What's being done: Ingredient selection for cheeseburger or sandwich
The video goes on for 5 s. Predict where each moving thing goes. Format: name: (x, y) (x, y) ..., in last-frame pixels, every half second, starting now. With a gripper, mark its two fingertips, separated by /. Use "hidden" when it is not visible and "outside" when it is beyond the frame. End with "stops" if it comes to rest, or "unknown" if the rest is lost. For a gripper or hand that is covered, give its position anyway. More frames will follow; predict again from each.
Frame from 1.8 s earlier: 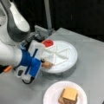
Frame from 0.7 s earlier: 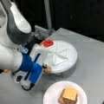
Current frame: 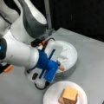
toasted bread slice: (59, 67) (67, 74) (73, 82) (75, 86) (75, 88) (75, 88) (75, 88) (75, 88) (76, 89) (76, 90) (76, 91)
gripper: (58, 68)/(59, 65) (65, 75)/(67, 72) (72, 82)/(73, 80) (74, 86)/(75, 83) (74, 88)/(75, 86) (74, 88)/(75, 86) (74, 88)/(75, 86) (74, 88)/(75, 86) (75, 89)/(76, 87) (75, 91)/(76, 88) (75, 91)/(76, 89)

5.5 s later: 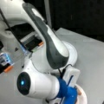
toasted bread slice: (76, 92) (75, 94) (75, 94) (74, 94) (74, 91) stops
gripper: (75, 92)/(76, 90) (74, 94)/(75, 92) (74, 95)/(75, 92) (73, 94)/(74, 92) (71, 97)/(74, 90) (69, 101)/(76, 87) (68, 102)/(75, 87) (68, 98)/(75, 81) (64, 86)/(74, 70) (66, 68)/(76, 54) (63, 65)/(74, 52)

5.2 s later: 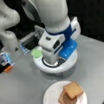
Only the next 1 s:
gripper: (61, 61)/(72, 48) (60, 52)/(71, 41) (60, 52)/(70, 41)

